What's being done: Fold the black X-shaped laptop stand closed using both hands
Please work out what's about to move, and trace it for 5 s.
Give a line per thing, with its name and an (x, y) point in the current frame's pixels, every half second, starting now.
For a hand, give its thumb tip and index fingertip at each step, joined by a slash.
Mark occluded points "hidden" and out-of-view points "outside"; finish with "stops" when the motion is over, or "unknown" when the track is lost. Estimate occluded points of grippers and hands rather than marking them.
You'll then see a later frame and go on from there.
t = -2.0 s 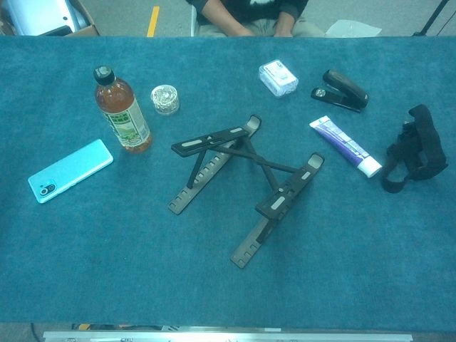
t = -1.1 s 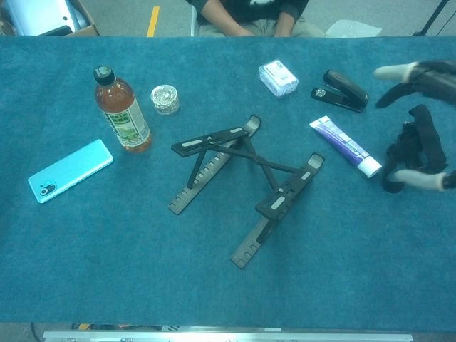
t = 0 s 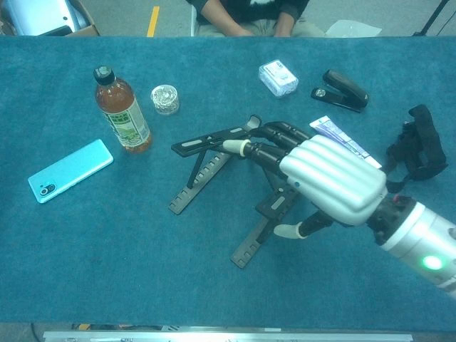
black folding laptop stand: (248, 178) (249, 176) (255, 164) (266, 151) (272, 143) stops
right robot hand: (274, 230)/(223, 145) (263, 212)/(217, 138) (275, 177)/(239, 106) (314, 136)/(291, 59) (341, 114)/(326, 33) (350, 108)/(339, 25) (334, 115)/(321, 25) (291, 159)/(261, 62) (226, 184)/(192, 103) (193, 161)/(167, 86) (196, 146)/(183, 79)
human hand on the left: outside outside outside outside outside outside outside (275, 16)/(280, 35) (270, 35)/(266, 41) (266, 35)/(262, 41) (265, 35)/(261, 42)
human hand on the right: outside outside outside outside outside outside outside (298, 29)/(313, 31) (343, 21)/(364, 18) (328, 31)/(343, 35) (327, 31)/(345, 35)

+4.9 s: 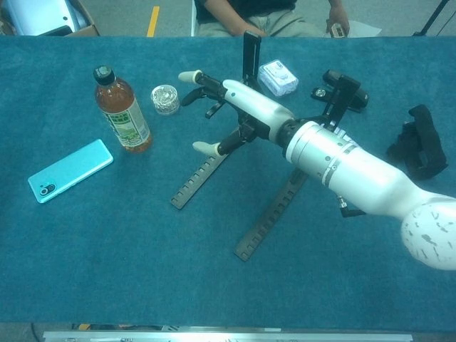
right robot hand: (193, 145)/(179, 76) (210, 150)/(198, 88) (224, 143)/(214, 83) (224, 141)/(217, 82) (212, 146)/(206, 87) (214, 146)/(209, 88) (230, 157)/(219, 94) (270, 188)/(246, 119) (303, 198)/(278, 133) (314, 199)/(289, 136) (309, 202)/(284, 139)
human hand on the left: (265, 35)/(261, 42) outside (274, 28)/(274, 35) outside outside outside (296, 30)/(291, 35) (293, 12)/(288, 18) outside outside outside
human hand on the right: (327, 31)/(345, 36) (326, 29)/(345, 31) (346, 17)/(353, 18) (371, 35)/(390, 35) (359, 37)/(376, 38) outside outside outside outside outside outside

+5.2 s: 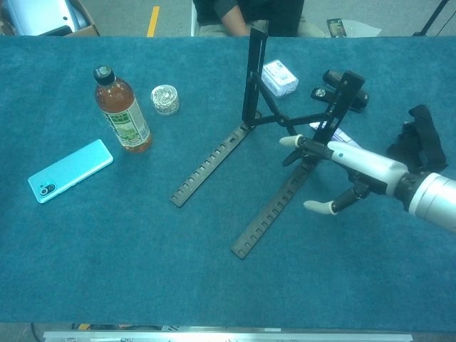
black folding laptop stand: (274, 140) (276, 140) (276, 141) (276, 141) (273, 144) (262, 159) (248, 181) stops
right robot hand: (304, 204)/(279, 141) (314, 196)/(293, 134) (327, 178)/(296, 91) (360, 131)/(339, 36) (346, 147)/(320, 55) (343, 197)/(300, 99) (336, 223)/(283, 129) (341, 224)/(289, 141) (343, 233)/(289, 157) (349, 240)/(289, 169) (348, 234)/(285, 166)
left robot hand: outside outside outside outside outside outside outside outside outside (56, 205)/(81, 156) (104, 204)/(126, 164)

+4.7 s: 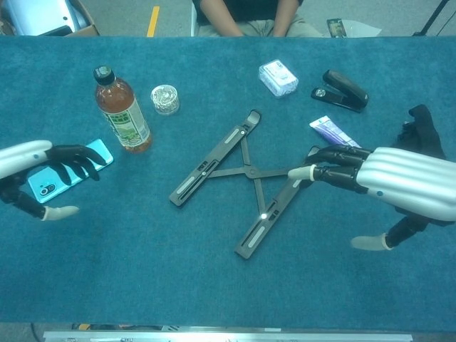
right robot hand: (351, 243)/(289, 174) (345, 228)/(282, 161) (340, 214)/(278, 151) (332, 208)/(274, 148) (321, 205)/(265, 148) (311, 204)/(256, 149) (307, 203)/(253, 148) (294, 201)/(242, 148) (295, 201)/(243, 152) (288, 198)/(236, 149) (276, 194)/(224, 145)
left robot hand: (78, 209)/(105, 163) (121, 201)/(140, 164) (159, 188)/(170, 160) (184, 177)/(191, 150) (196, 174)/(200, 147) (196, 177)/(199, 149) (193, 187)/(197, 157) (199, 191)/(204, 162) (202, 193)/(207, 165) (203, 195)/(209, 166) (204, 199)/(210, 170)

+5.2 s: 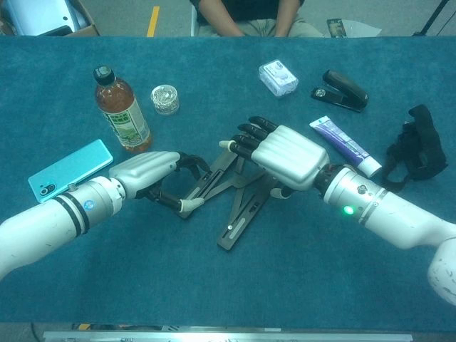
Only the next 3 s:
black folding laptop stand: (237, 182) (230, 184) (225, 183) stops
right robot hand: (271, 192)/(219, 144) (257, 188)/(207, 140) (244, 186)/(195, 137) (242, 185)/(193, 133) (291, 160)/(250, 96) (367, 147)/(338, 70) (429, 147)/(414, 58)
left robot hand: (204, 201)/(210, 171) (204, 206)/(211, 175) (204, 211)/(212, 181) (200, 207)/(208, 174) (158, 192)/(167, 155) (94, 160)/(100, 118) (22, 125)/(17, 85)

